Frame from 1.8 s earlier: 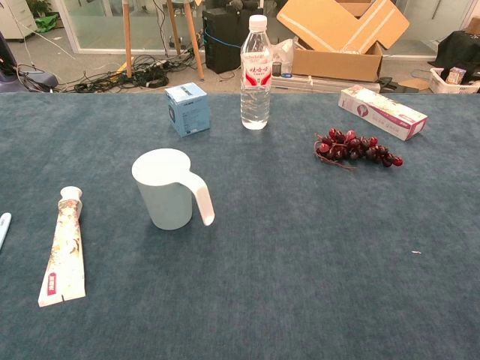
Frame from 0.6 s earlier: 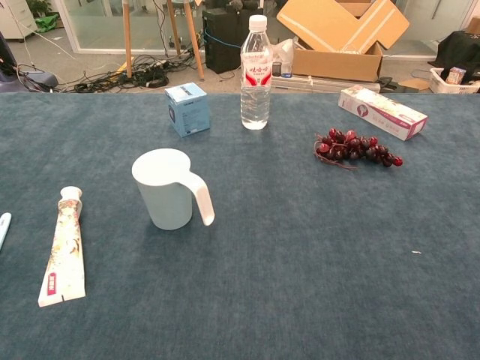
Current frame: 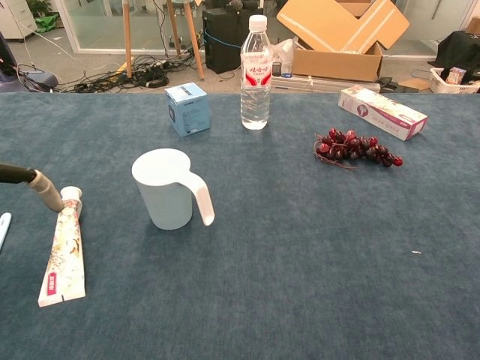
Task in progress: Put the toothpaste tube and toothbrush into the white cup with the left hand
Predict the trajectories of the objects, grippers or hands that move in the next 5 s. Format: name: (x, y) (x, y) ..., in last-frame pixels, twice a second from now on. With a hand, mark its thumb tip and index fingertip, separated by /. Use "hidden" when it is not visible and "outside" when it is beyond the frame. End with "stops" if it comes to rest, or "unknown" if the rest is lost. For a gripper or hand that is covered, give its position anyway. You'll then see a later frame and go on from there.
floral toothpaste tube: (65, 251) (65, 251) (65, 251) (59, 249) (55, 248) (61, 250) (65, 251) (60, 251) (52, 252) (31, 254) (20, 256)
light blue toothbrush: (2, 232) (2, 232) (2, 232) (2, 232) (2, 232) (2, 232) (2, 232) (2, 232) (1, 237) (2, 276) (6, 291)
left robot hand: (0, 227)/(60, 209) (46, 212)/(99, 224) (57, 207)/(99, 221) (39, 200)/(76, 216) (33, 199)/(69, 218) (50, 199)/(84, 219) (59, 203)/(90, 222) (50, 203)/(78, 224) (33, 202)/(59, 224) (11, 212)/(22, 227) (0, 206)/(9, 210)

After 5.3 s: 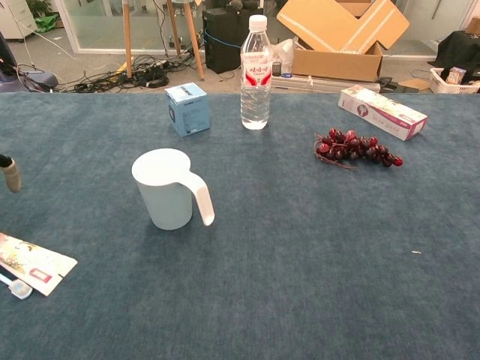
floral toothpaste tube: (19, 256) (19, 256) (19, 256) (19, 256) (18, 259) (16, 260) (13, 259) (11, 255) (12, 231) (17, 177) (40, 94)
left robot hand: (0, 195)/(16, 191) (0, 195)/(17, 180) (0, 221)/(13, 208) (0, 234)/(6, 220) (0, 242)/(1, 228) (0, 244)/(0, 229) (0, 242)/(0, 226) (0, 231)/(0, 214) (0, 196)/(0, 176) (0, 139)/(0, 111) (13, 57)/(11, 31)

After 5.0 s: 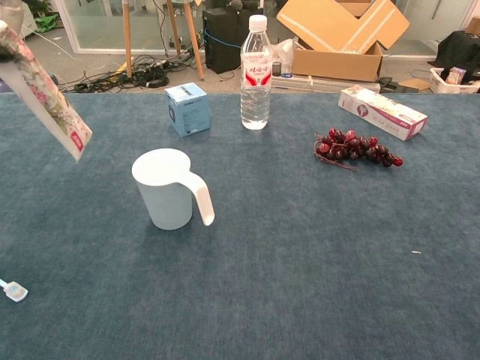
floral toothpaste tube: (40, 94) (77, 77) (111, 88) (124, 109) (138, 126) (152, 142) (159, 154) (160, 165) (162, 163) (158, 160) (151, 160)
left robot hand: (13, 57)/(11, 31) (63, 44)/(60, 16) (107, 64)/(105, 38) (123, 87)/(122, 62) (139, 105)/(138, 83) (157, 125)/(156, 103) (165, 137)/(163, 117) (168, 151)/(166, 132) (165, 149)/(174, 133) (158, 144)/(181, 122) (144, 142)/(173, 104)

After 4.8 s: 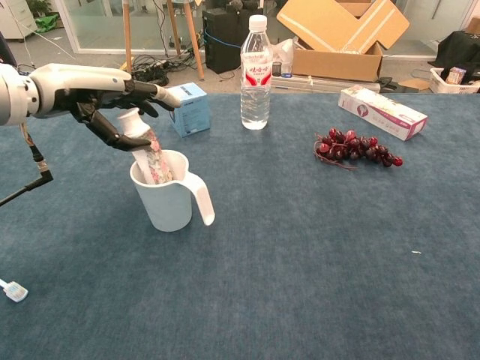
left robot hand: (151, 142)/(179, 105) (133, 142)/(164, 103) (38, 142)/(80, 95) (0, 172)/(25, 146) (0, 223)/(10, 217) (0, 250)/(8, 242) (0, 260)/(1, 251) (0, 266)/(0, 254) (0, 267)/(0, 254) stops

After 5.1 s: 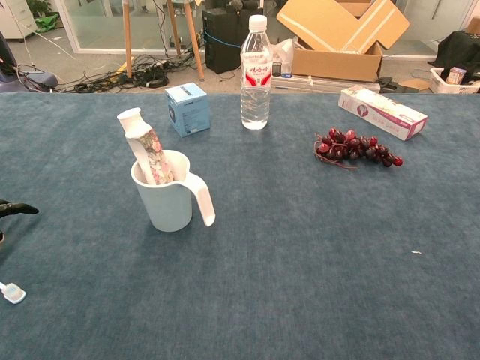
light blue toothbrush: (6, 289) (5, 290) (11, 274) (11, 255) (7, 184) (7, 94) (66, 37) (130, 33) (164, 46) (175, 62) (175, 75)
left robot hand: (0, 272)/(0, 257) (0, 273)/(0, 259) (0, 275)/(0, 260) (0, 259)/(0, 245) (0, 202)/(0, 196) (0, 105)/(8, 115) (66, 19)/(74, 19) (132, 15)/(142, 16) (166, 44)/(172, 47) (178, 64)/(183, 66) (177, 85)/(180, 84)

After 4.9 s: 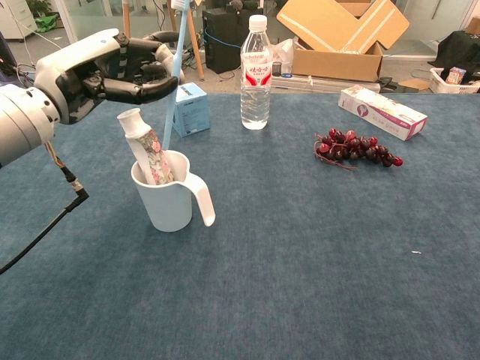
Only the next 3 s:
light blue toothbrush: (175, 72) (171, 86) (170, 97) (169, 103) (179, 150) (181, 161) (181, 160)
left robot hand: (178, 81)/(181, 80) (172, 101)/(175, 101) (171, 112)/(175, 111) (169, 118)/(177, 116) (168, 122)/(180, 118) (151, 114)/(169, 104) (79, 108)/(109, 68)

